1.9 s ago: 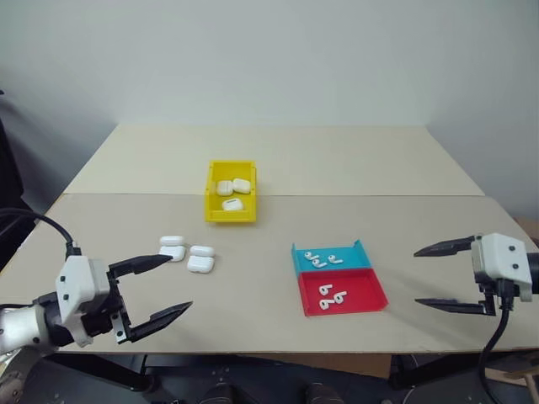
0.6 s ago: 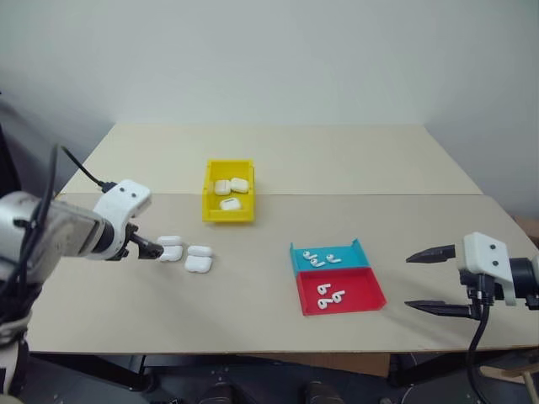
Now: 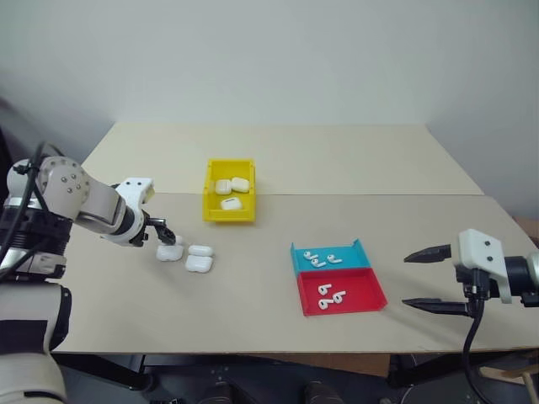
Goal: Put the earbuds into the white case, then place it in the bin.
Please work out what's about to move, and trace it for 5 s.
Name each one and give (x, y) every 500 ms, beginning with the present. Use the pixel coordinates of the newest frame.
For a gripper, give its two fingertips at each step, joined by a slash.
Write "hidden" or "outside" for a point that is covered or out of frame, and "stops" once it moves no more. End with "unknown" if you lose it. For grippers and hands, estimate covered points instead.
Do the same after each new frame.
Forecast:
white earbud charging case: (171, 248) (171, 248) (171, 248) (171, 248) (171, 248) (165, 241) (193, 199) (251, 211) (248, 255) (247, 267) (246, 266)
left gripper: (140, 242)/(174, 242) (145, 248)/(179, 248) (150, 252)/(184, 252) (152, 252)/(184, 252) (157, 254)/(184, 254) (152, 247)/(179, 247) (179, 202)/(205, 214) (238, 205)/(269, 228) (237, 247)/(267, 273) (236, 257)/(265, 284) (235, 256)/(263, 283)
right gripper: (403, 260)/(401, 301) (404, 260)/(402, 300) (406, 263)/(404, 303) (408, 265)/(404, 304) (408, 268)/(404, 306) (408, 267)/(403, 306) (399, 255)/(404, 300) (354, 273)/(370, 306) (334, 278)/(351, 302) (330, 284)/(345, 302) (331, 288)/(344, 302)

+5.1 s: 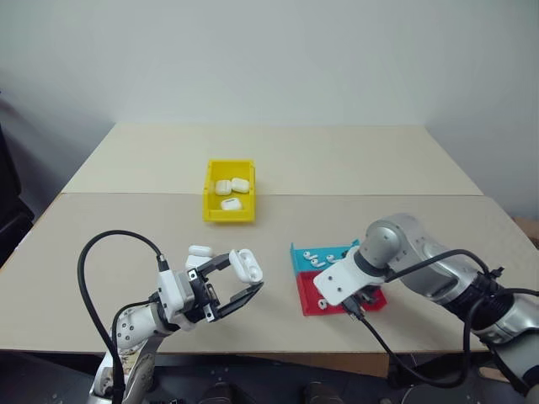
white earbud charging case: (246, 266) (248, 266) (258, 257) (275, 242) (291, 226) (304, 229) (308, 231) (311, 234) (312, 236) (304, 241) (284, 259)
white earbud: hidden hidden hidden hidden (354, 206) (351, 168) (314, 200) (315, 208) (316, 215) (305, 224) (285, 247)
left gripper: (235, 256)/(263, 283) (237, 256)/(266, 283) (248, 247)/(277, 276) (265, 233)/(294, 264) (282, 218)/(312, 252) (294, 220)/(325, 259) (297, 220)/(331, 262) (300, 222)/(333, 264) (301, 223)/(333, 265) (294, 229)/(323, 270) (275, 246)/(301, 284)
right gripper: (331, 289)/(344, 302) (334, 292)/(341, 301) (338, 272)/(342, 281) (344, 235)/(345, 247) (350, 199)/(349, 214) (342, 159)/(344, 178) (304, 192)/(307, 211) (306, 199)/(309, 218) (307, 206)/(311, 225) (315, 195)/(317, 215) (335, 186)/(335, 203)

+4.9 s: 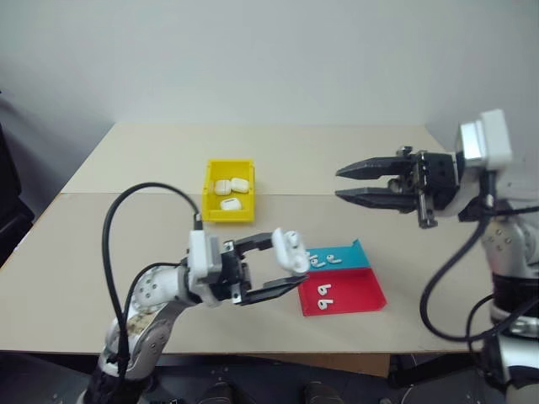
white earbud charging case: (291, 251) (257, 293) (262, 286) (264, 284) (265, 283) (265, 284) (266, 284) (266, 286) (265, 286) (276, 257) (299, 217)
white earbud: (292, 239) (257, 281) (261, 274) (263, 272) (264, 271) (264, 272) (265, 273) (265, 274) (264, 274) (275, 245) (299, 205)
white earbud: (334, 259) (334, 259) (334, 259) (334, 259) (334, 259) (334, 259) (334, 259) (334, 259) (333, 259) (331, 212) (347, 163)
left gripper: (281, 238)/(308, 277) (248, 279)/(269, 312) (253, 273)/(276, 304) (255, 271)/(279, 301) (256, 271)/(280, 300) (257, 272)/(280, 300) (257, 272)/(280, 301) (257, 273)/(280, 303) (257, 274)/(279, 303) (266, 245)/(293, 275) (289, 209)/(319, 239)
right gripper: (335, 174)/(334, 193) (335, 233)/(339, 246) (330, 242)/(337, 257) (329, 245)/(335, 257) (328, 247)/(334, 260) (328, 252)/(334, 263) (328, 254)/(333, 265) (328, 254)/(333, 264) (329, 254)/(332, 262) (328, 207)/(327, 218) (344, 153)/(340, 166)

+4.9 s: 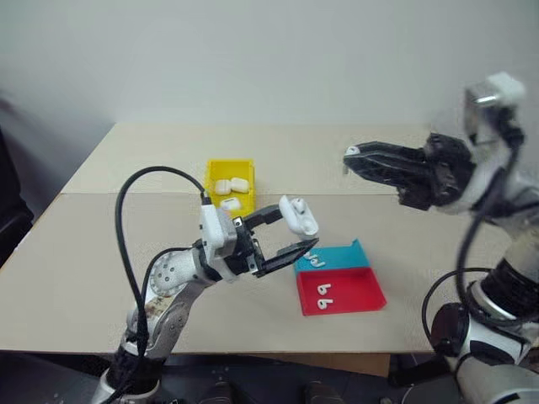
white earbud charging case: (298, 217) (302, 215) (305, 216) (306, 220) (306, 219) (309, 219) (312, 221) (315, 228) (316, 223) (278, 204) (241, 185)
white earbud: (298, 205) (302, 202) (306, 203) (307, 208) (307, 207) (311, 210) (313, 212) hidden hidden hidden hidden
white earbud: (350, 157) (331, 187) (319, 210) (317, 219) (315, 223) (318, 225) (319, 228) hidden hidden hidden hidden
left gripper: (288, 210)/(318, 239) (292, 206)/(322, 237) (295, 208)/(325, 239) (296, 212)/(325, 242) (296, 211)/(324, 241) (300, 210)/(325, 241) (303, 210)/(325, 241) (304, 215)/(325, 247) (307, 210)/(326, 242) (267, 198)/(289, 215) (228, 186)/(252, 187)
right gripper: (348, 147)/(344, 160) (329, 178)/(325, 191) (317, 201)/(312, 216) (315, 210)/(311, 226) (310, 208)/(307, 229) (295, 203)/(295, 214) (280, 206)/(281, 210) (280, 221)/(280, 226) (298, 199)/(300, 202) (317, 197)/(319, 200) (337, 195)/(338, 198)

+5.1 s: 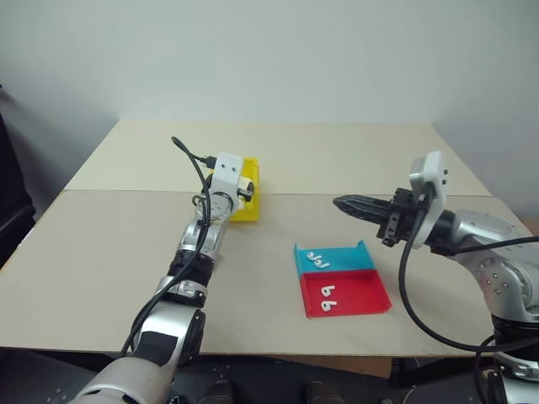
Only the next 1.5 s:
left gripper: (221, 193)/(252, 194) (219, 183)/(249, 198) (185, 216)/(208, 246) (156, 247)/(174, 285)
right gripper: (333, 199)/(334, 202) (352, 241)/(353, 243) (392, 265)/(393, 267) (418, 269)/(419, 271)

